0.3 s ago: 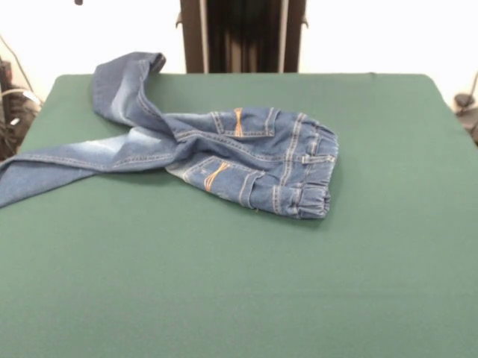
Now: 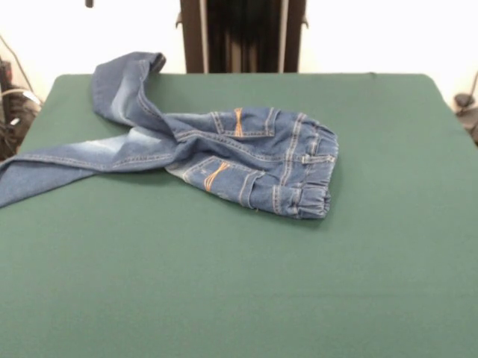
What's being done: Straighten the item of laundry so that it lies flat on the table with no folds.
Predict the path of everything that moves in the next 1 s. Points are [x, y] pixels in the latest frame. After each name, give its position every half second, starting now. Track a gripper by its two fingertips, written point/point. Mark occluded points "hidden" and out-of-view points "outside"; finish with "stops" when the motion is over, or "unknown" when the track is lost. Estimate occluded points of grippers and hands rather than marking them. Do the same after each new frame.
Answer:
gripper: [94, 6]/outside [148, 18]/[140, 10] [185, 47]/[173, 38]

